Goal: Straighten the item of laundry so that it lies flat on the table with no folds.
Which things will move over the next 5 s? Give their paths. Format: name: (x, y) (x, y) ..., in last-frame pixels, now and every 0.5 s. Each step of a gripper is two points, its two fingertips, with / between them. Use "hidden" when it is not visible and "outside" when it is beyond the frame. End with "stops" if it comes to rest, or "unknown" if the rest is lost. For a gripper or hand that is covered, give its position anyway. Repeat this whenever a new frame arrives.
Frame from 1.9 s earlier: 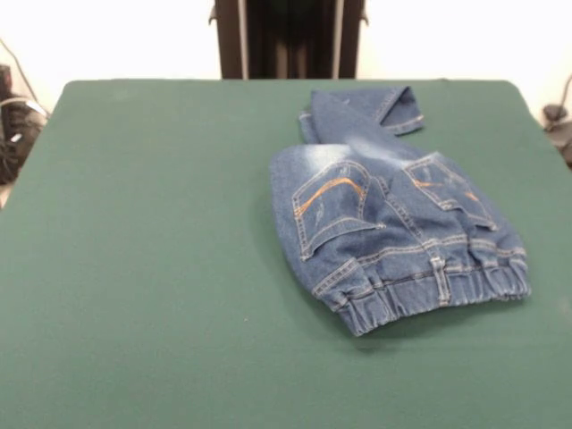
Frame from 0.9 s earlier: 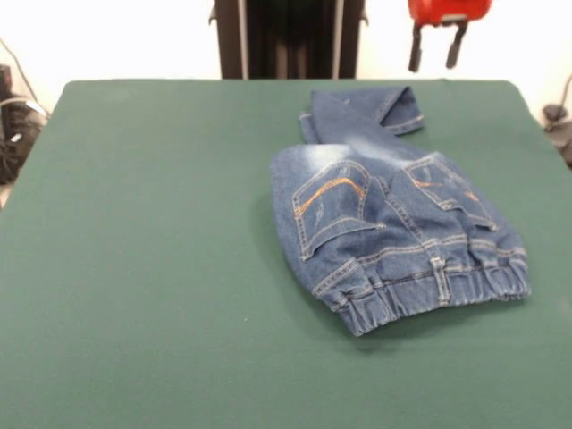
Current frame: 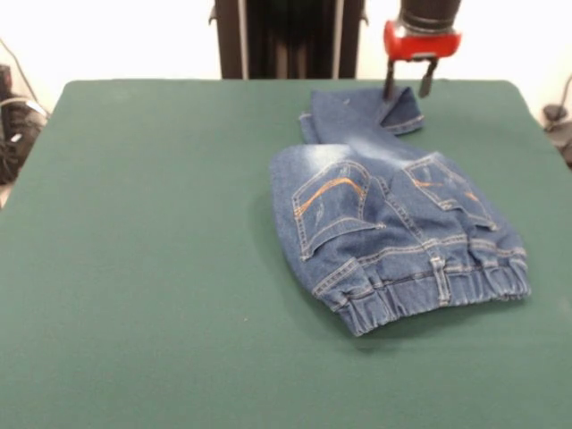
blue denim jeans: (393, 219) (393, 219) (393, 219) (393, 219) (393, 219) (393, 219) (393, 219) (393, 219) (394, 216) (398, 209) (405, 199)
red robot gripper with black fingers: (387, 99)/(423, 97) (369, 104)/(405, 103) (358, 106)/(395, 106) (359, 105)/(396, 105) (360, 106)/(397, 105) (368, 112)/(402, 109) (379, 112)/(396, 110) (383, 111)/(395, 110) (397, 94)/(408, 93) (417, 52)/(429, 51) (449, 16)/(461, 17)

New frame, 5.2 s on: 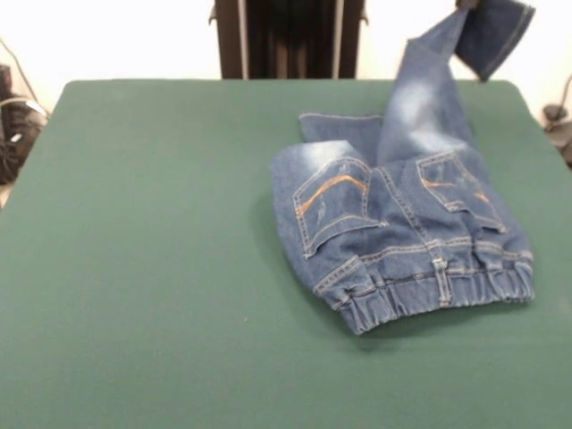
blue denim jeans: (408, 197) (412, 186) (408, 184) (400, 179) (389, 172) (360, 166) (333, 162) (316, 161) (312, 172) (318, 183) (320, 188)
red robot gripper with black fingers: (459, 7)/(472, 8) outside outside outside outside outside outside outside (219, 38)/(236, 39) (239, 91)/(256, 90) (248, 115)/(263, 113)

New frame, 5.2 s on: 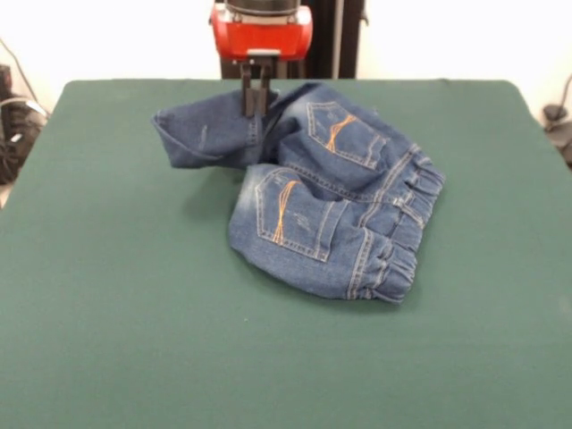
blue denim jeans: (320, 189) (319, 185) (320, 179) (322, 176) (323, 174) (326, 173) (331, 173) (334, 175) (333, 174) (338, 179) (333, 206)
red robot gripper with black fingers: (248, 116)/(263, 114) (240, 88)/(256, 88) (264, 50)/(280, 49) (280, 37)/(296, 36) (287, 29)/(302, 27) outside outside outside (369, 13)/(384, 11) outside outside

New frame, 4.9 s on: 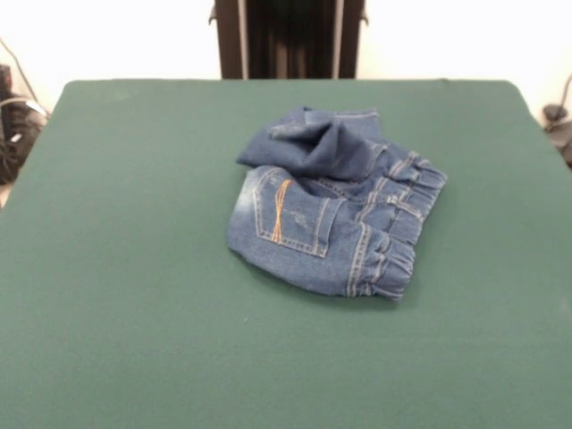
red robot gripper with black fingers: outside outside outside (419, 63)/(464, 59) (408, 104)/(448, 99) (395, 112)/(436, 109) (386, 128)/(429, 127) (377, 150)/(423, 152) (364, 156)/(411, 164) (372, 184)/(416, 193) (380, 204)/(420, 217)

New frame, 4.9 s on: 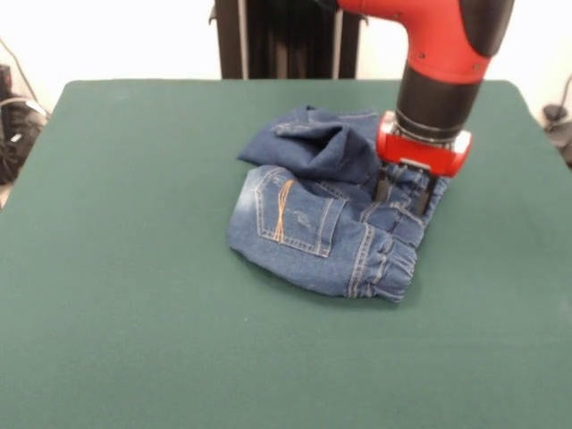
blue denim jeans: (335, 206) (335, 208) (336, 208) (337, 208) (338, 207) (367, 202) (427, 195) (479, 181) (500, 152) (527, 125) (509, 134)
red robot gripper with black fingers: (380, 202)/(420, 214) (380, 212)/(420, 225) (391, 213)/(416, 224) (399, 214)/(410, 219) (401, 205)/(415, 209) (459, 176)/(474, 181) (523, 152)/(541, 157) outside outside outside outside

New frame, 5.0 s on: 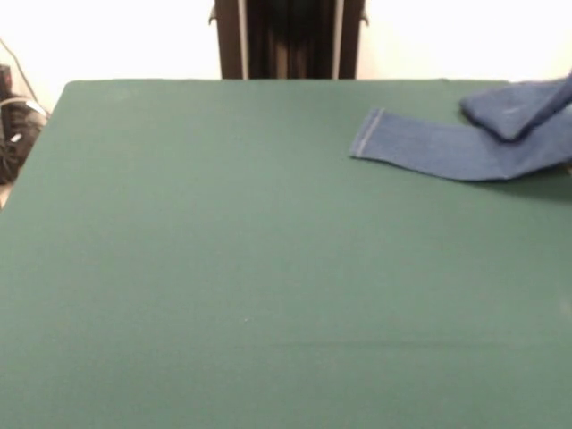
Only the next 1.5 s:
blue denim jeans: (509, 134) (515, 135) (514, 127) (514, 103)

